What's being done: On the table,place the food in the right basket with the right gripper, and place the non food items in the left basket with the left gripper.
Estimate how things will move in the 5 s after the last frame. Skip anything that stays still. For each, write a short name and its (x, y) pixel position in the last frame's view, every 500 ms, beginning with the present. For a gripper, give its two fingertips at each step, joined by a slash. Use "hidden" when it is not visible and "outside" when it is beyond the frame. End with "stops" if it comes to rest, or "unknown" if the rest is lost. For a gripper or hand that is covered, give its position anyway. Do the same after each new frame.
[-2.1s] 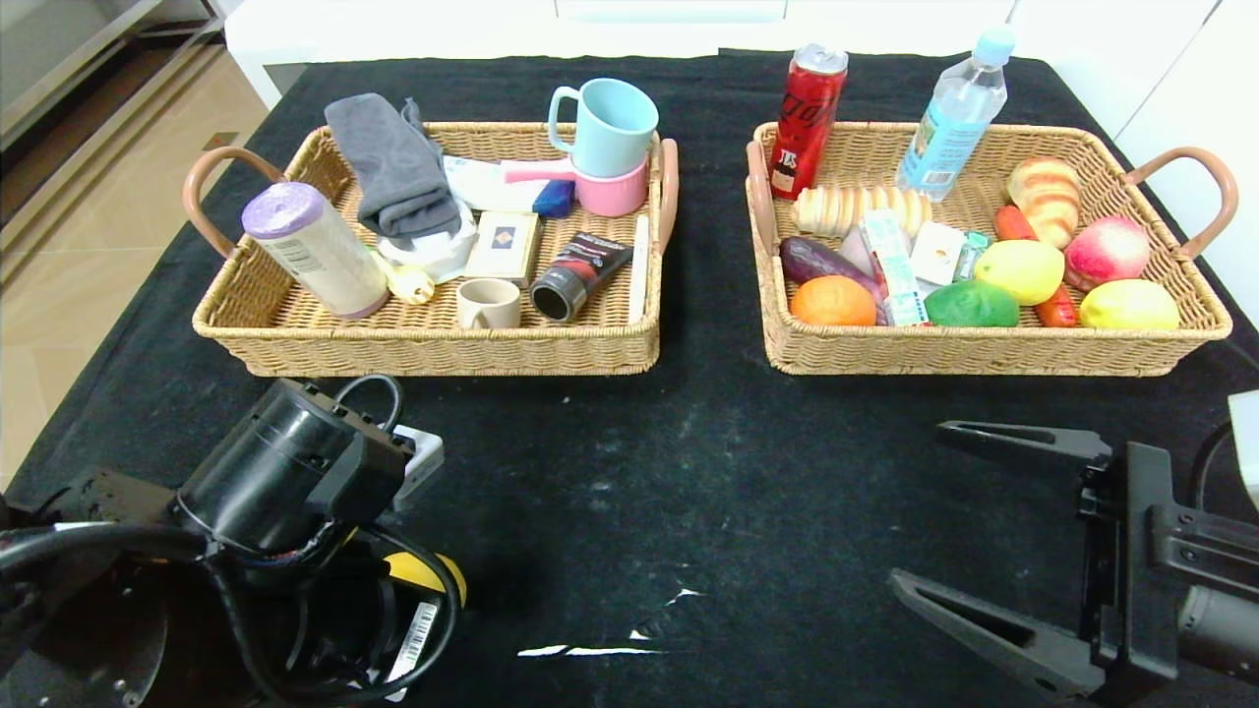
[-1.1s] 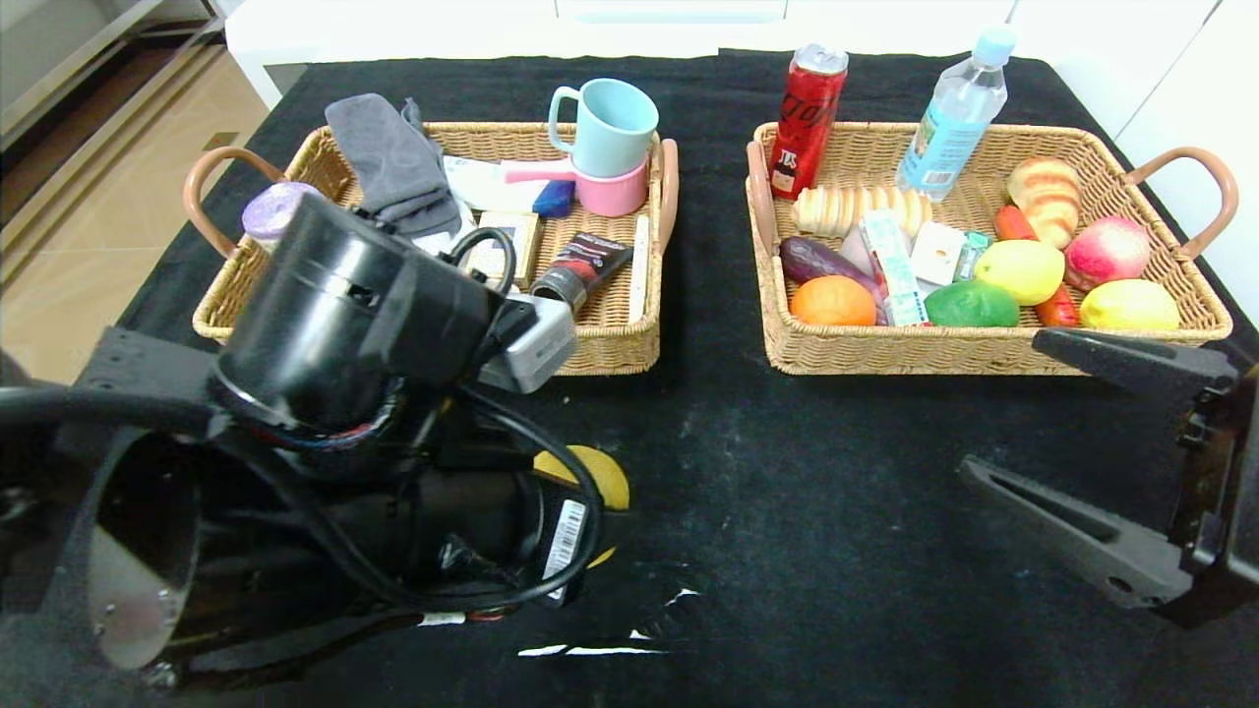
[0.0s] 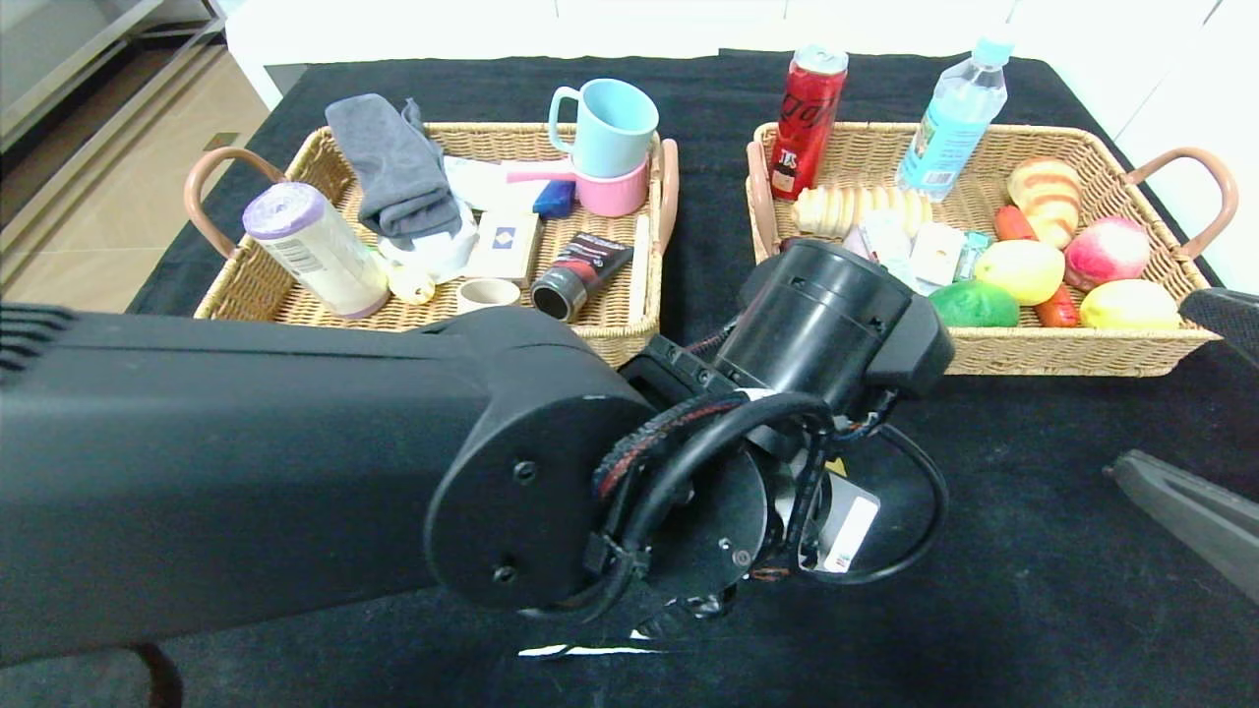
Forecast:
robot's left gripper: (769, 468)/(847, 510) (788, 475)/(861, 518) (783, 477)/(863, 525) (770, 470)/(872, 530) (723, 490)/(836, 565) (661, 505)/(777, 605) (583, 504)/(685, 621) (528, 487)/(624, 599) (523, 483)/(621, 595) (512, 470)/(610, 583) (479, 449)/(581, 571)
robot's right gripper: (1125, 477)/(1176, 317) (1144, 490)/(1190, 321) (1101, 491)/(1151, 332) (1093, 494)/(1144, 335) (1098, 499)/(1146, 339) (1079, 500)/(1128, 345) (1010, 512)/(1062, 372) (956, 520)/(1009, 393) (911, 531)/(997, 435) (858, 464)/(987, 424) (787, 474)/(923, 453)

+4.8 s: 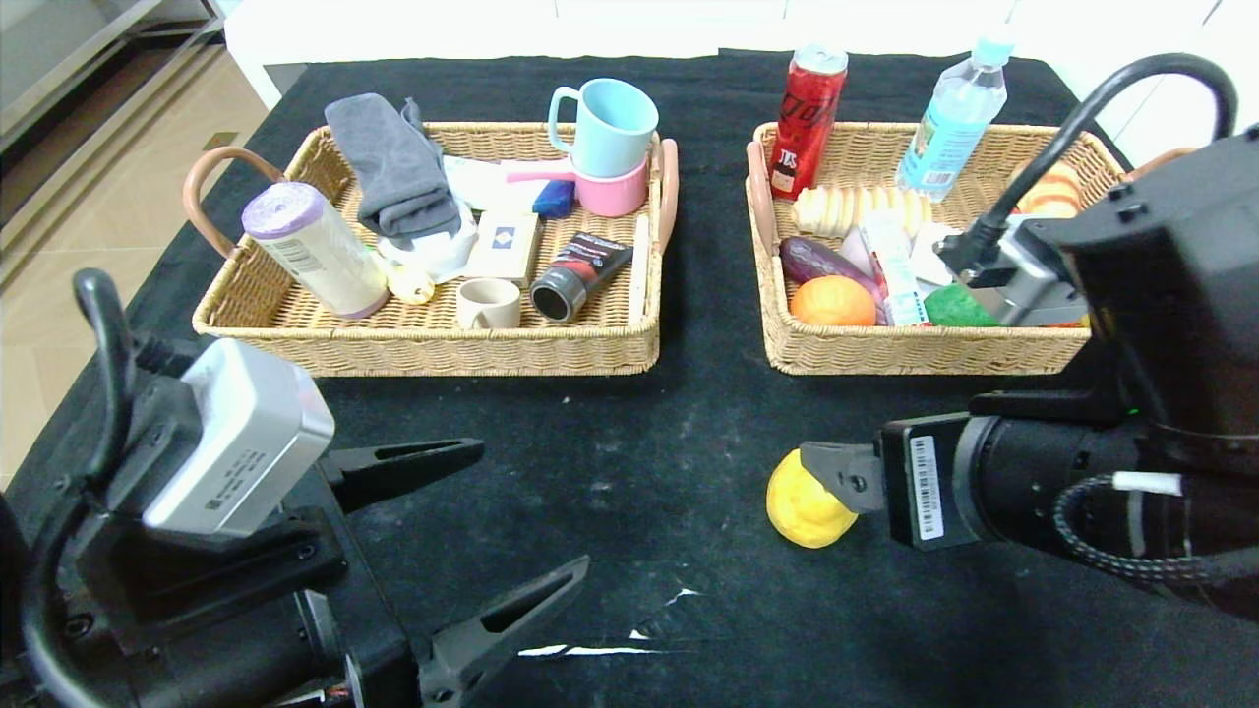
yellow pear: (814, 496) (814, 496) (814, 496) (814, 496) (815, 493) (831, 455) (847, 417) (866, 371) (899, 289) (932, 207) (968, 183)
robot's left gripper: (497, 461)/(597, 580) (446, 428)/(552, 559) (421, 419)/(528, 557) (422, 420)/(528, 560) (428, 426)/(533, 567) (430, 429)/(534, 570) (429, 429)/(534, 571) (428, 427)/(533, 569) (428, 428)/(533, 570) (436, 436)/(539, 582) (441, 439)/(544, 585)
robot's right gripper: (816, 467)/(952, 441) (754, 493)/(885, 473) (749, 505)/(871, 489) (763, 511)/(850, 498) (765, 513)/(846, 501) (766, 514)/(847, 502) (788, 490)/(872, 477) (815, 380)/(902, 366) (842, 254)/(929, 249) (874, 214)/(955, 216) (909, 195)/(988, 201)

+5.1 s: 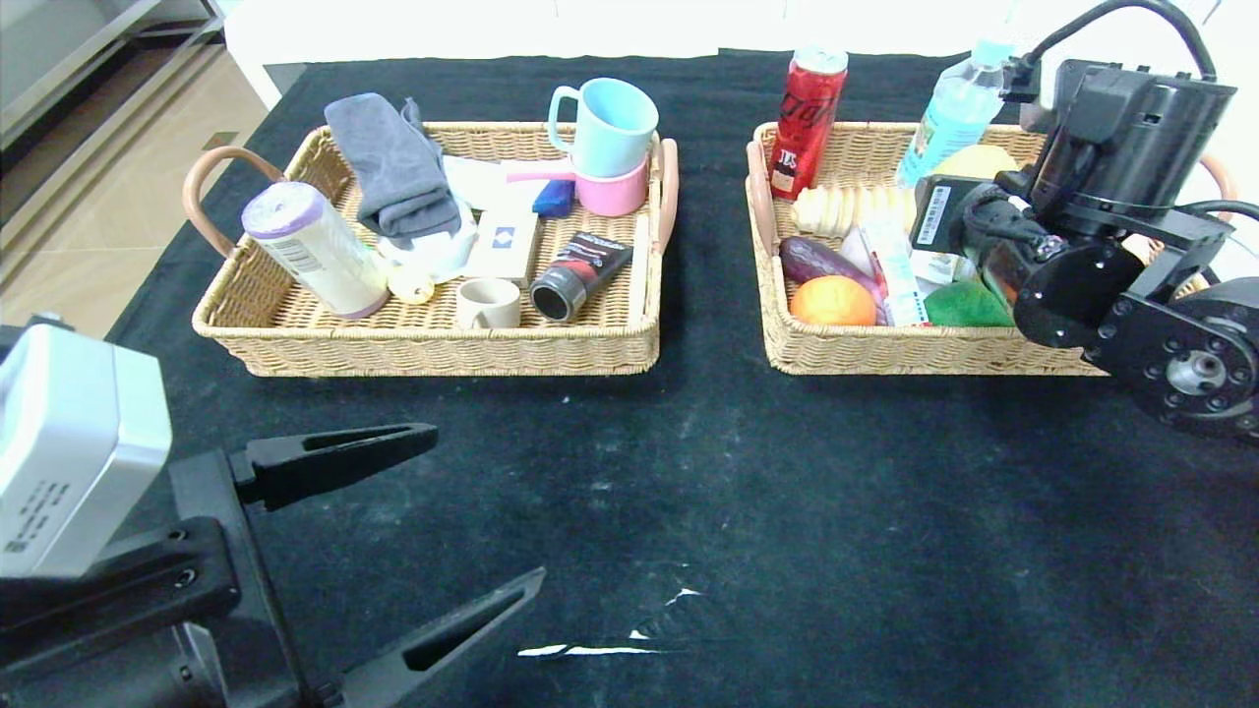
robot's left gripper: (444, 441)/(546, 587) (453, 451)/(554, 595) (457, 454)/(557, 598) (459, 457)/(559, 601) (458, 456)/(558, 599) (457, 454)/(558, 595) (419, 429)/(529, 543) (235, 451)/(361, 543) outside/(108, 628) outside outside
robot's right gripper: (920, 190)/(997, 198) (925, 191)/(1001, 200) (919, 191)/(995, 200) (906, 198)/(1003, 209) (898, 208)/(1010, 216) (901, 244)/(1026, 232) (997, 358)/(1111, 304) (1251, 482)/outside outside outside outside

